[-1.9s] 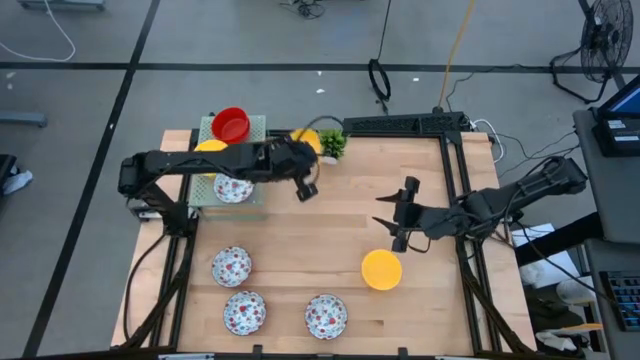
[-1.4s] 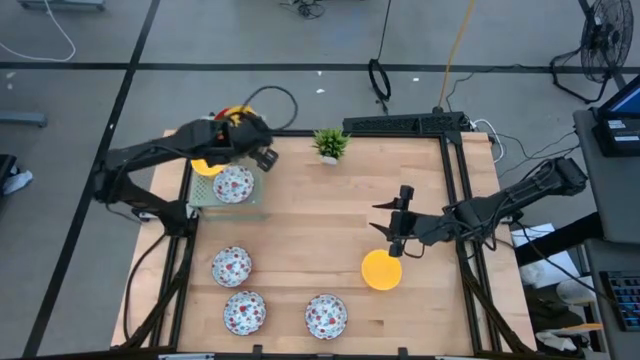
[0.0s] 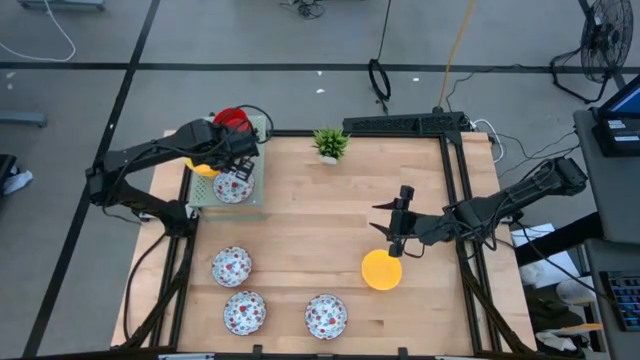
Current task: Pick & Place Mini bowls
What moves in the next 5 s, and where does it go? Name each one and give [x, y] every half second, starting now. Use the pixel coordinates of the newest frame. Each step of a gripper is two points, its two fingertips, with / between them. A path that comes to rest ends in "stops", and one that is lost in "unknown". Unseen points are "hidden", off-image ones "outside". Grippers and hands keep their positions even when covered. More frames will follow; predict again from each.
floral patterned mini bowl: [231, 267] [231, 267] [231, 267] [231, 267] [231, 267] [231, 267] [231, 267] [231, 267] [232, 267] [238, 266] [275, 245]
robot's left gripper: [222, 161]/[223, 161] [223, 163]/[224, 163] [219, 158]/[226, 161] [246, 168]/[253, 172] [278, 207]/[284, 212] [267, 261]/[274, 266] [246, 269]/[257, 276] [238, 269]/[251, 278] [235, 271]/[245, 278] [245, 275]/[246, 276] [283, 260]/[283, 261]

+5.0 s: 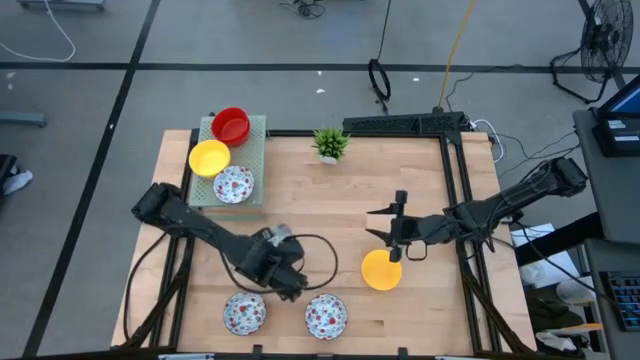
floral patterned mini bowl: [275, 245] [276, 189] [253, 160] hidden hidden hidden hidden hidden hidden hidden [231, 183]
robot's left gripper: [283, 260]/[283, 261] [286, 206]/[287, 207] [272, 170]/[273, 171] [266, 165]/[267, 165] [245, 172]/[245, 172] [236, 190]/[237, 192] [232, 194]/[234, 195] [232, 193]/[235, 196] [235, 193]/[238, 196] [238, 192]/[241, 196] [248, 193]/[252, 197]

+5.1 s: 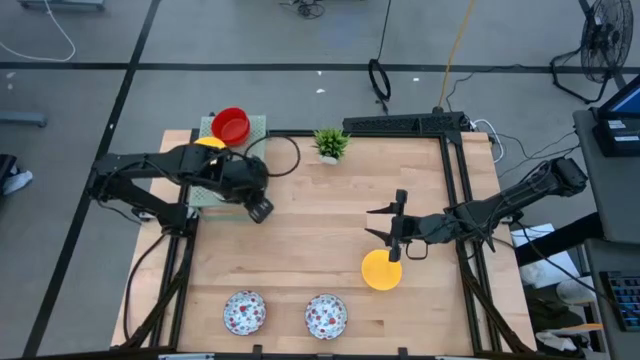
floral patterned mini bowl: [326, 317] [326, 317] [326, 317] [326, 317] [326, 317] [326, 317] [326, 314] [326, 310] [286, 245] [244, 178] [238, 168]
robot's left gripper: [260, 197]/[263, 201] [312, 242]/[313, 247] [316, 277]/[318, 282] [316, 287]/[319, 293] [321, 291]/[325, 300] [321, 287]/[326, 302] [317, 296]/[320, 305] [321, 298]/[321, 299] [301, 221]/[301, 221] [225, 169]/[225, 169] [221, 160]/[222, 161]

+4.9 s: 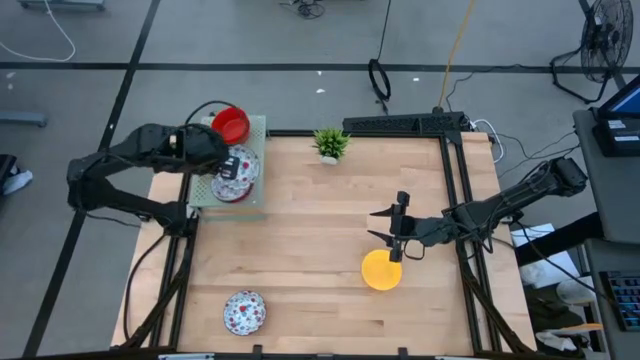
floral patterned mini bowl: [237, 167] [241, 170] [239, 172] [238, 175] [236, 177] stops
robot's left gripper: [220, 161]/[221, 161] [224, 163]/[224, 163] [224, 165]/[224, 165] [221, 161]/[222, 161] [219, 172]/[220, 172] [216, 174]/[221, 175] [208, 171]/[219, 173] [263, 155]/[270, 159] [317, 247]/[319, 258] [266, 316]/[275, 323] [256, 314]/[267, 317]

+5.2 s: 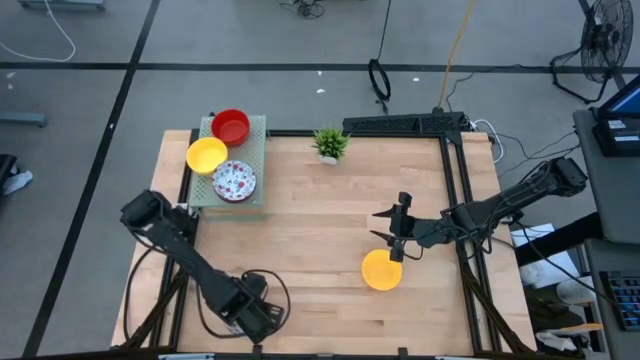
floral patterned mini bowl: [244, 313] [244, 313] [247, 313] [247, 312] [270, 298] [295, 274] [305, 218] [278, 171] [259, 158] [246, 166] [234, 174]
robot's left gripper: [252, 311]/[263, 315] [253, 310]/[264, 315] [261, 313]/[272, 317] [257, 311]/[268, 316] [265, 312]/[267, 312] [311, 293]/[311, 294] [312, 223]/[312, 224] [287, 183]/[288, 184] [275, 162]/[276, 162] [252, 134]/[253, 135] [240, 166]/[240, 166]

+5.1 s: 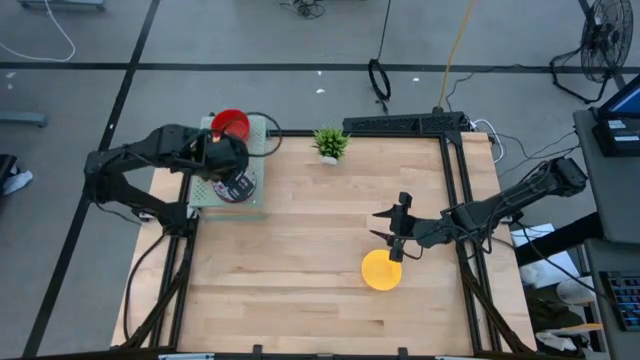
yellow mini bowl: [381, 269] [381, 269] [381, 269] [381, 269] [381, 269] [381, 269] [380, 268] [367, 258] [345, 243] [327, 237] [320, 240]
robot's left gripper: [239, 170]/[240, 171] [239, 188]/[240, 189] [239, 185]/[241, 189] [248, 186]/[251, 189] [298, 204]/[300, 208] [316, 234]/[317, 238] [321, 251]/[322, 256] [326, 263]/[326, 268] [323, 264]/[323, 269] [318, 267]/[318, 272] [317, 267]/[317, 272]
robot's right gripper: [370, 229]/[373, 216] [370, 229]/[373, 216] [370, 229]/[373, 216] [370, 232]/[372, 219] [393, 287]/[389, 274] [395, 294]/[389, 281] [392, 289]/[387, 280] [378, 284]/[378, 284] [345, 258]/[345, 258] [330, 256]/[330, 256] [324, 258]/[324, 258]

